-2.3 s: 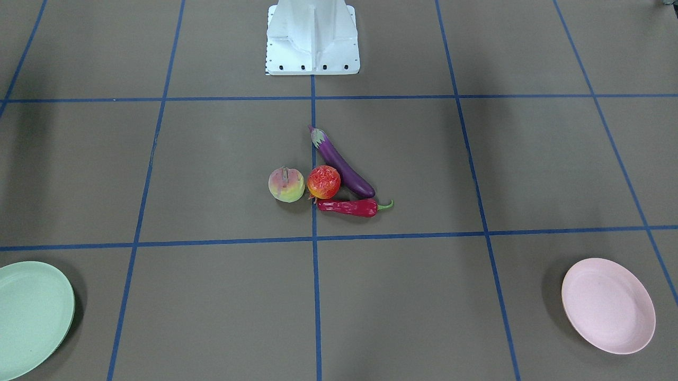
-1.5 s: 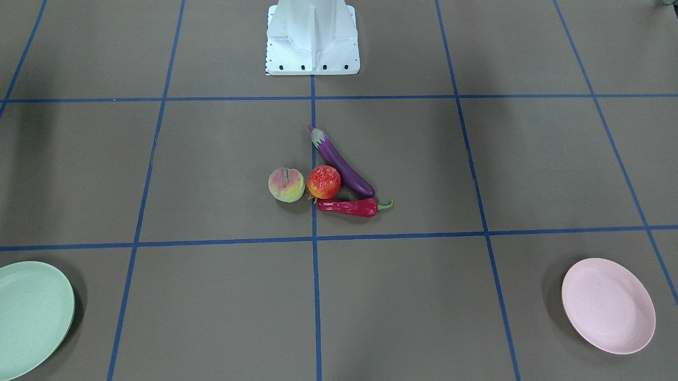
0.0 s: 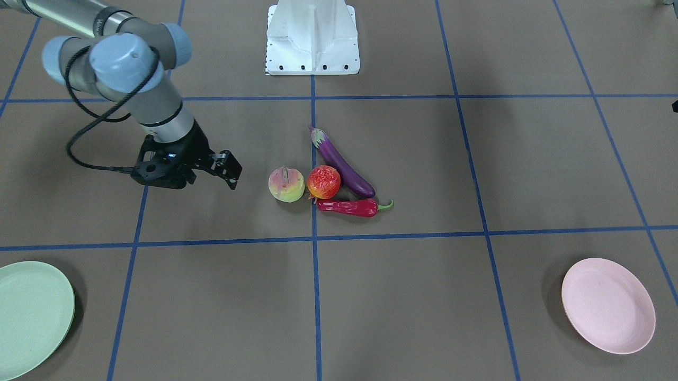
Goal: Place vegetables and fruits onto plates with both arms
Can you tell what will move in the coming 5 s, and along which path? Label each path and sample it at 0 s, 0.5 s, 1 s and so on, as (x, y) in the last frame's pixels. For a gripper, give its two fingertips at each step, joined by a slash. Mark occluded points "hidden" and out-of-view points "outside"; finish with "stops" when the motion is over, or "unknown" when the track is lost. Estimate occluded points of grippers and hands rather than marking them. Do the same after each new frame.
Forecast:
green-pink peach: (286, 184) (286, 184) (286, 184) (286, 184) (286, 184) (286, 184) (286, 184) (285, 180) (257, 197) (185, 227) (96, 256)
robot's right gripper: (232, 186)/(195, 182) (293, 199)/(257, 189) (304, 204)/(269, 190) (297, 199)/(261, 187) (297, 198)/(262, 186) (300, 194)/(265, 183) (304, 190)/(269, 180) (305, 183)/(273, 175) (278, 199)/(242, 195) (220, 227)/(179, 230) (123, 251)/(76, 264)

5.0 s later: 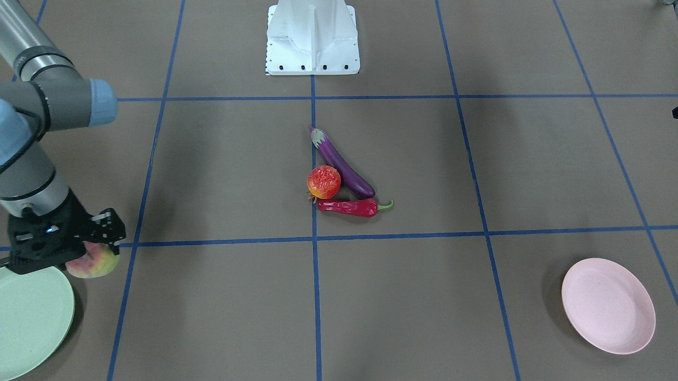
green-pink peach: (91, 257) (49, 281) (20, 295) (21, 289) (21, 284) (22, 280) (23, 283) (25, 285) stops
red pomegranate: (324, 182) (324, 182) (324, 182) (324, 182) (324, 182) (324, 182) (324, 182) (324, 182) (324, 182) (288, 205) (250, 228)
robot's right gripper: (117, 252)/(70, 266) (50, 287)/(2, 306) (41, 290)/outside (77, 282)/(28, 297) (184, 253)/(143, 259) (276, 198)/(234, 196) (319, 172)/(280, 165) (342, 174)/(305, 166) (346, 183)/(309, 177) (344, 183)/(309, 177) (334, 192)/(302, 188)

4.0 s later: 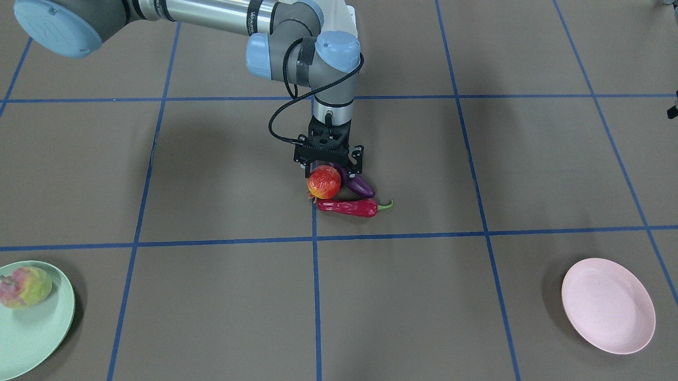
green-pink peach: (25, 287) (26, 287) (26, 288) (27, 288) (34, 285) (41, 282) stops
red pomegranate: (324, 182) (287, 206) (249, 229) (211, 253) (129, 293) (47, 333) (14, 341) stops
pale green plate: (20, 321) (20, 321) (20, 321) (20, 321) (23, 315) (26, 309) stops
robot's left gripper: outside/(669, 116) outside/(669, 117) outside/(669, 119) outside/(669, 119) outside/(667, 119) outside/(667, 119) outside/(665, 118) outside/(665, 119) outside/(672, 144) (662, 189)/(616, 180) (557, 198)/(515, 194)
robot's right gripper: (346, 183)/(309, 177) (344, 183)/(309, 177) (332, 194)/(300, 189) (236, 247)/(198, 247) (111, 313)/(71, 316) (47, 339)/(4, 342) (45, 340)/outside (41, 335)/outside outside outside outside

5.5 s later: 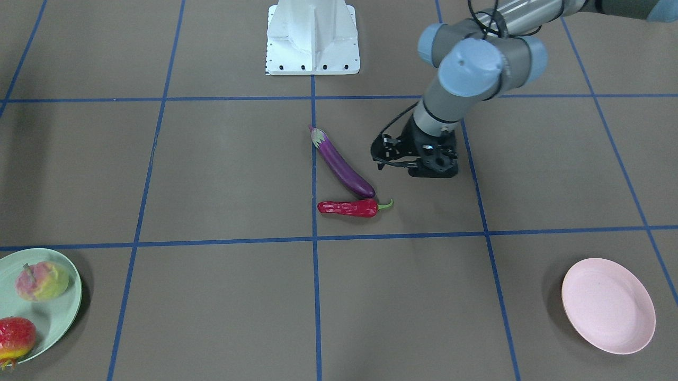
purple eggplant: (342, 165) (342, 165) (346, 165) (358, 163) (369, 161) (445, 201) (523, 241) (600, 282) stops
robot's left gripper: (418, 169)/(381, 168) (365, 158)/(333, 170) (353, 163)/(326, 178) (348, 170)/(336, 177) (374, 159)/(359, 165) (450, 192)/(431, 193) (540, 252)/(521, 248) (605, 289)/(587, 284) (620, 294)/(593, 288) (623, 298)/(575, 287) (531, 262)/(489, 260)

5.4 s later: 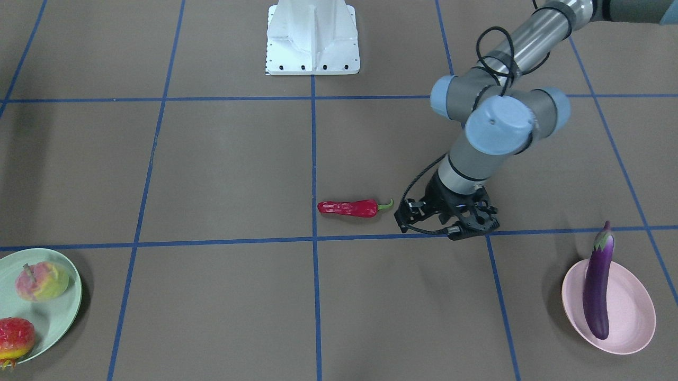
red chili pepper: (354, 207) (354, 207) (354, 208) (354, 208) (362, 212) (374, 217) (386, 222) (473, 264) (579, 304) (597, 309) (612, 313)
robot's left gripper: (441, 223)/(404, 230) (379, 192)/(352, 214) (360, 197)/(338, 225) (361, 198)/(340, 226) (360, 195)/(339, 222) (358, 205)/(348, 218) (380, 211)/(371, 218) (468, 246)/(455, 250) (583, 290)/(567, 289) (648, 312)/(631, 309) (660, 306)/(644, 302)

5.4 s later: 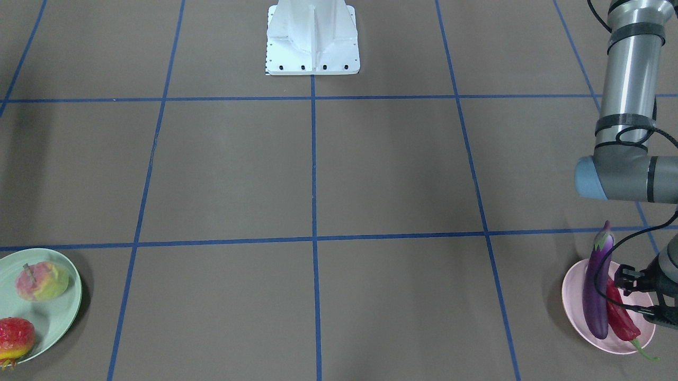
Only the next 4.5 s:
robot's left gripper: (672, 303)/(630, 293) outside/(627, 279) outside/(663, 225) outside/(677, 145) outside outside outside stops

